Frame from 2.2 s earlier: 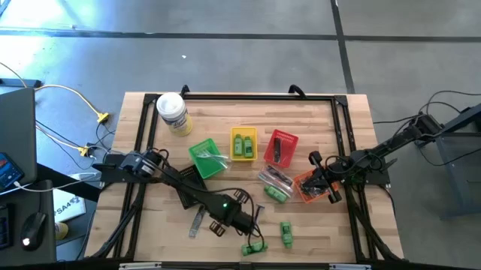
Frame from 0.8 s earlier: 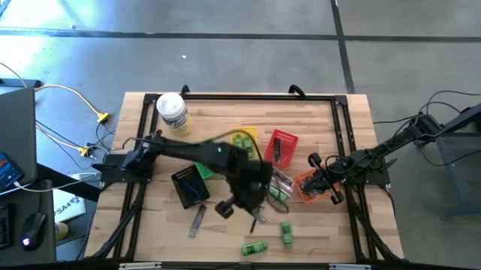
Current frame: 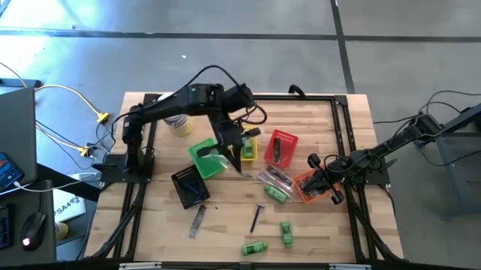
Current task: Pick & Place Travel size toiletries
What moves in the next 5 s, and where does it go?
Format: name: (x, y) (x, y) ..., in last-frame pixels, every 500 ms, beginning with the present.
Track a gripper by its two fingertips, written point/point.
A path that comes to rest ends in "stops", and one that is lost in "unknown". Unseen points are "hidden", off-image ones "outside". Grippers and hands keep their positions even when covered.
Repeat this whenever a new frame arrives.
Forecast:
wrapped metal nail clipper: (242, 173) (281, 155) (289, 131) (254, 118) (230, 143) (223, 151) (222, 151) (221, 150) (211, 149) (206, 149) (205, 149)
robot's left gripper: (239, 172)/(239, 172) (274, 157)/(274, 157) (289, 134)/(289, 134) (251, 115)/(251, 115) (227, 145)/(227, 145) (221, 153)/(221, 153) (220, 152)/(220, 152) (220, 151)/(220, 151) (209, 148)/(209, 148) (206, 151)/(206, 151) (204, 151)/(204, 151)

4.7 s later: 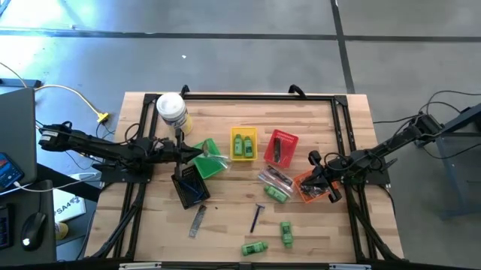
wrapped metal nail clipper: (205, 149) (205, 149) (205, 149) (208, 145) (227, 142) (247, 140) (266, 137) (278, 140) (281, 140) (283, 140) (283, 144)
robot's left gripper: (204, 151)/(204, 151) (204, 151)/(204, 151) (204, 151)/(204, 151) (207, 147)/(207, 147) (229, 141)/(229, 141) (246, 137)/(246, 137) (264, 138)/(264, 138) (276, 141)/(276, 141) (282, 142)/(282, 142) (280, 144)/(280, 144) (279, 147)/(279, 147)

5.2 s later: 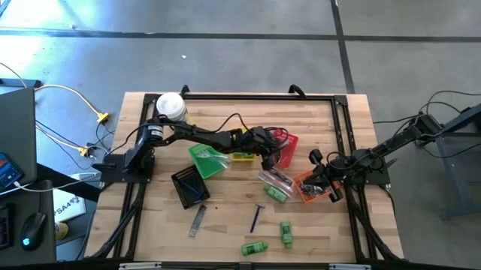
wrapped metal nail clipper: (283, 146) (281, 147) (278, 146) (275, 144) (272, 142) (274, 143) stops
red basket: (281, 149) (277, 148) (275, 147) stops
robot's left gripper: (279, 148)/(279, 148) (278, 149)/(278, 149) (277, 147)/(277, 147) (275, 144)/(275, 144) (275, 142)/(277, 146) (279, 141)/(282, 149) (271, 143)/(271, 152) (229, 142)/(229, 143) (200, 143)/(200, 143) (195, 145)/(195, 145) (192, 147)/(192, 147)

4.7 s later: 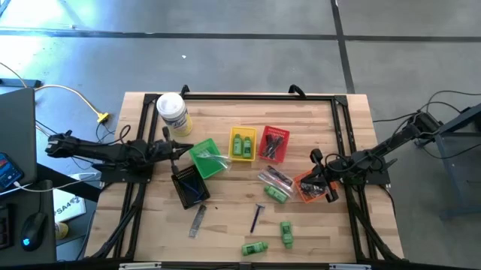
robot's left gripper: (194, 145)/(194, 145) (192, 148)/(192, 148) (193, 152)/(193, 152) (192, 162)/(192, 162) stops
robot's right gripper: (301, 181)/(301, 181) (301, 182)/(301, 182) (298, 176)/(298, 176) (295, 170)/(295, 170) (295, 170)/(295, 170) (295, 169)/(295, 169) (296, 168)/(296, 167) (296, 168)/(296, 168) (291, 170)/(290, 169) (273, 177)/(273, 176) (274, 184)/(274, 183)

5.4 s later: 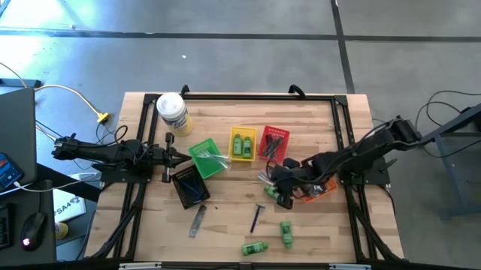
small green bottle: (276, 194) (276, 194) hidden hidden (268, 196) (275, 187) (284, 180) (303, 177) (311, 170) stops
robot's right gripper: (273, 191)/(274, 187) (273, 199)/(275, 190) (273, 199)/(275, 190) (270, 201)/(273, 192) (266, 201)/(267, 195) (264, 195)/(263, 187) (282, 183)/(280, 174) (299, 182)/(296, 174) (310, 175)/(307, 167) stops

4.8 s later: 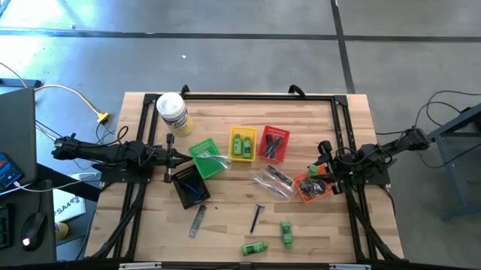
small green bottle: (313, 171) (312, 171) (310, 173) (306, 173) (303, 173) (302, 171) (301, 169) (299, 165) (298, 166) (296, 166) (292, 167)
robot's right gripper: (311, 176)/(309, 168) (311, 177)/(308, 169) (309, 178)/(307, 170) (305, 180)/(302, 173) (301, 177)/(299, 170) (300, 177)/(298, 169) (299, 173)/(297, 166) (296, 170)/(296, 162) (295, 170)/(294, 163) stops

